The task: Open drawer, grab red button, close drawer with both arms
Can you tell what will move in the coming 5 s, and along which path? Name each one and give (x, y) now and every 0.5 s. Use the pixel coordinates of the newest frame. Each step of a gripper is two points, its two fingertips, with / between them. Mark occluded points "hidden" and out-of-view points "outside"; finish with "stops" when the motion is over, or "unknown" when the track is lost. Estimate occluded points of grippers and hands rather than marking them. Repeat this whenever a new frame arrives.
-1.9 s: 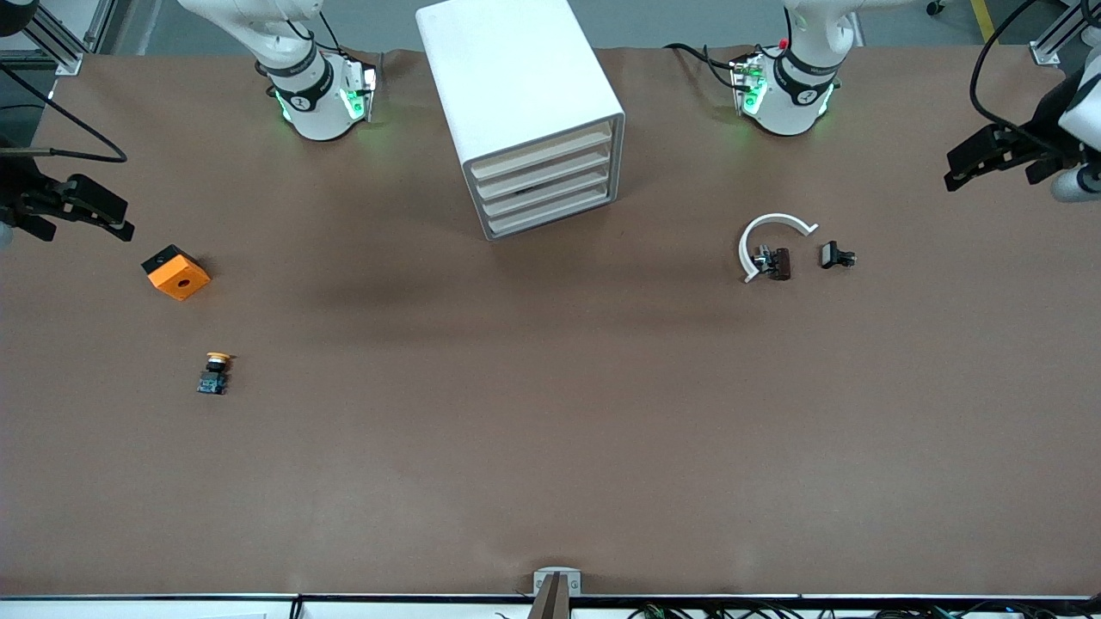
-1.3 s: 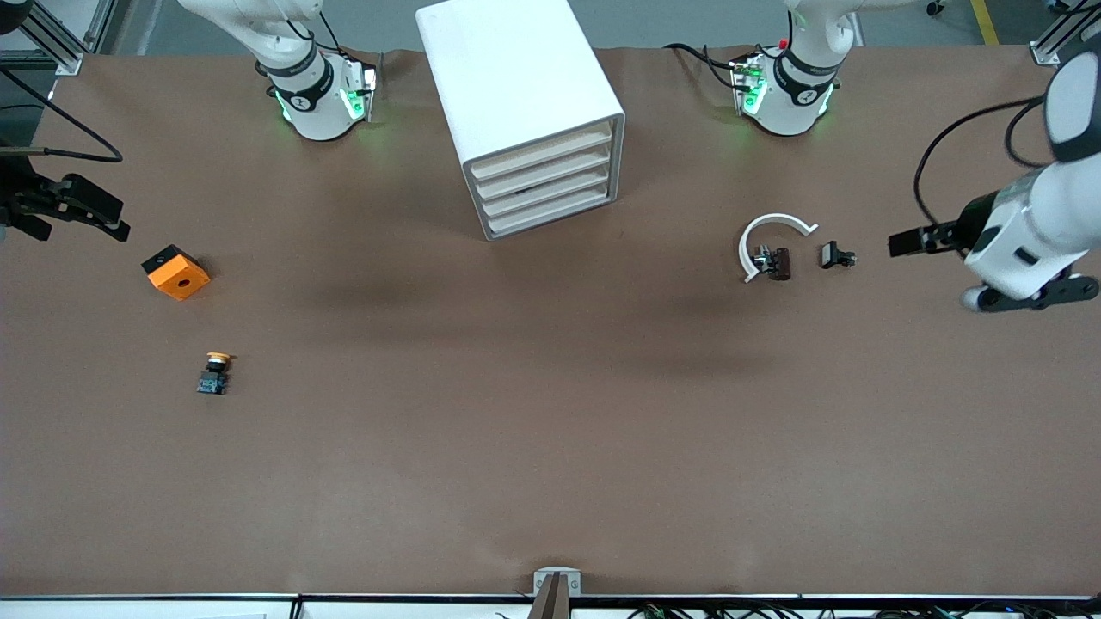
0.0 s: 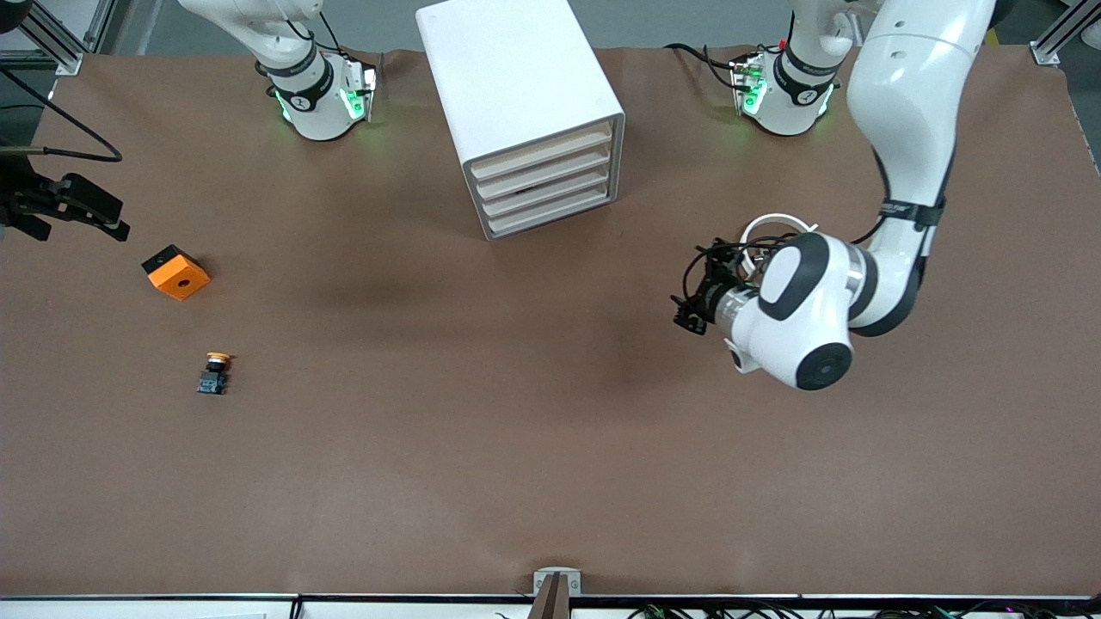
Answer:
white drawer: (530, 144) (530, 144) (530, 144) (530, 144) (531, 147) (540, 164) (563, 203) stops
red push button: hidden hidden hidden hidden hidden (543, 181) (566, 224) stops
robot's left gripper: (674, 295)/(697, 249) (615, 259)/(626, 217) (584, 218)/(586, 183) (564, 189)/(564, 163) (557, 168)/(557, 159) (569, 194)/(569, 189) (592, 242)/(593, 236) (606, 276)/(608, 252) (664, 333)/(670, 283) (758, 368)/(775, 314) (794, 345)/(829, 298)
robot's right gripper: (52, 234)/(125, 235) (53, 235)/(125, 235) (54, 235)/(126, 235) (72, 238)/(145, 236) (105, 252)/(178, 245) (206, 242)/(275, 237) (399, 210)/(458, 222) (505, 214)/(551, 239) (520, 220)/(560, 250) (525, 217)/(561, 250) (531, 213)/(565, 246)

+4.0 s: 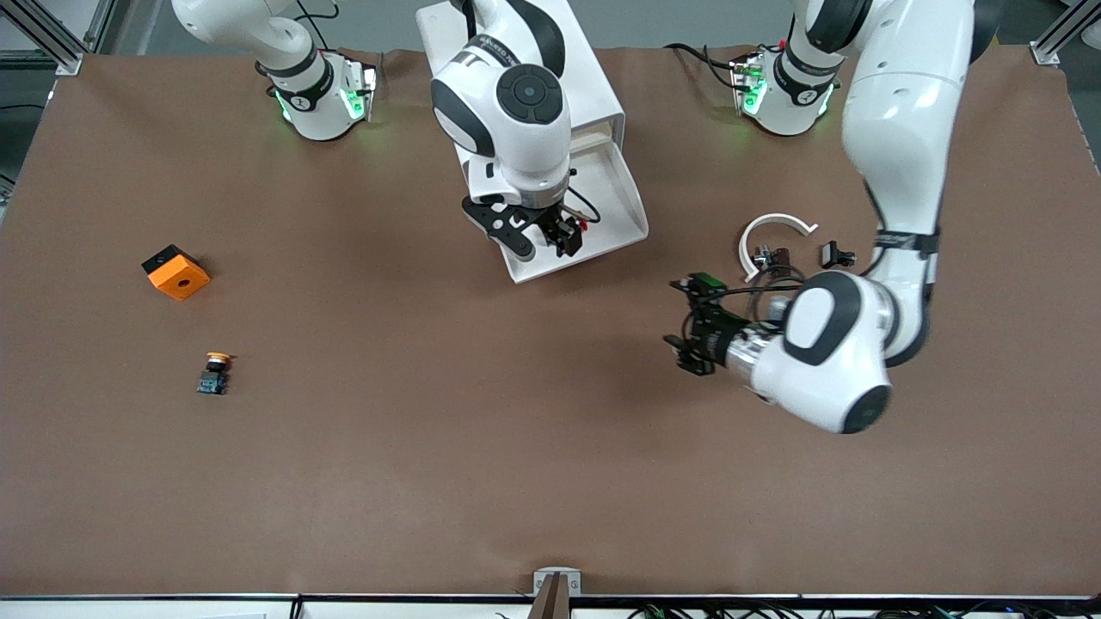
white drawer: (563, 206) (563, 206) (563, 206) (563, 206) (563, 206) (563, 206) (563, 206) (563, 206) (562, 206) (559, 203) (540, 166)
red push button: (566, 225) (566, 225) (566, 225) (566, 225) (544, 231) (465, 252) (368, 290) (265, 353) (267, 369) stops
robot's left gripper: (664, 333)/(670, 283) (758, 368)/(775, 314) (794, 345)/(829, 298) (789, 325)/(836, 290) (776, 328)/(827, 300) (789, 323)/(841, 296) (802, 321)/(853, 294) (762, 306)/(819, 294) (649, 305)/(701, 300) (576, 268)/(622, 259) (542, 231)/(588, 222)
robot's right gripper: (520, 220)/(560, 250) (525, 217)/(561, 250) (531, 213)/(565, 246) (535, 224)/(560, 250) (545, 235)/(560, 249) (491, 246)/(510, 260) (339, 305)/(365, 307) (247, 385)/(272, 380) (255, 397)/(277, 393) stops

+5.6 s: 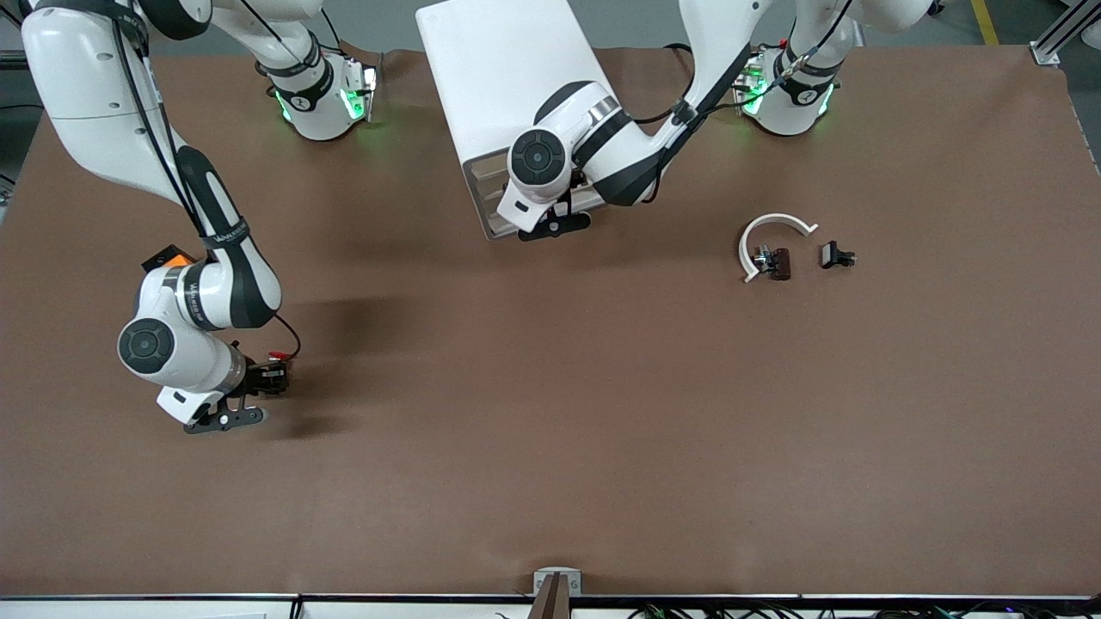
robot's left gripper: (523, 194)/(567, 184) (533, 224)/(577, 209) (640, 336)/(683, 309) (757, 379)/(800, 347) (869, 343)/(924, 316) (927, 272)/(996, 259) (954, 226)/(1027, 218) (946, 202)/(1019, 195) stops
robot's right gripper: (255, 390)/(279, 386) (261, 398)/(311, 385) (295, 349)/(351, 340) (301, 347)/(357, 339) (320, 343)/(376, 333) stops

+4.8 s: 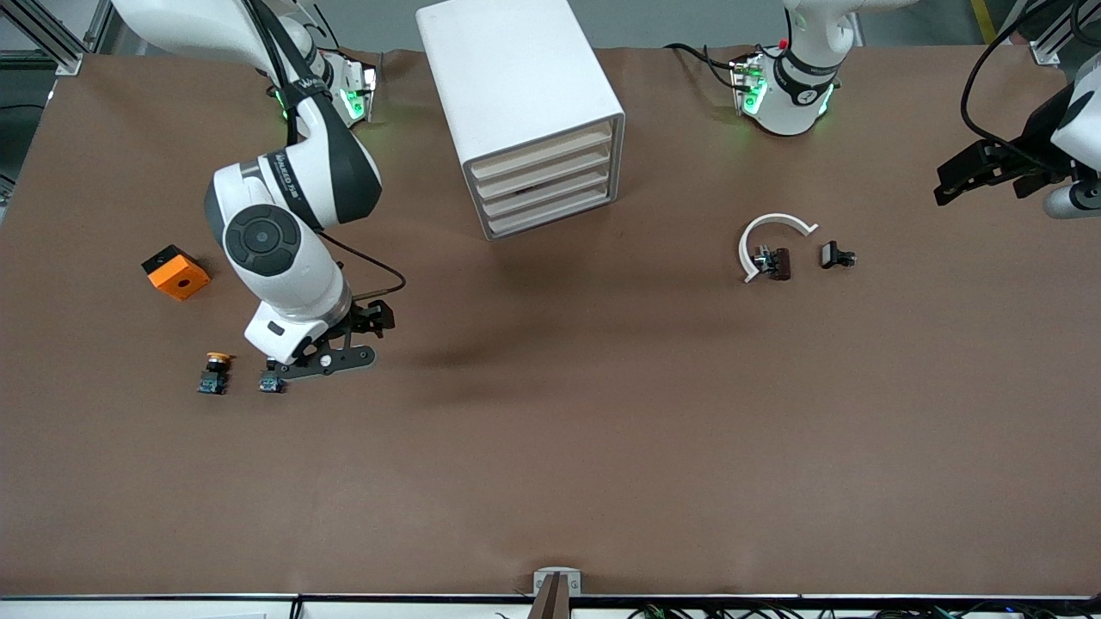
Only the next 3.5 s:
robot's right gripper: (321, 342)/(377, 332) (332, 334)/(390, 325) (200, 314)/(271, 300) (93, 274)/(167, 263) (64, 260)/(140, 251) (50, 260)/(126, 253) (40, 263)/(117, 256) (49, 265)/(126, 257)

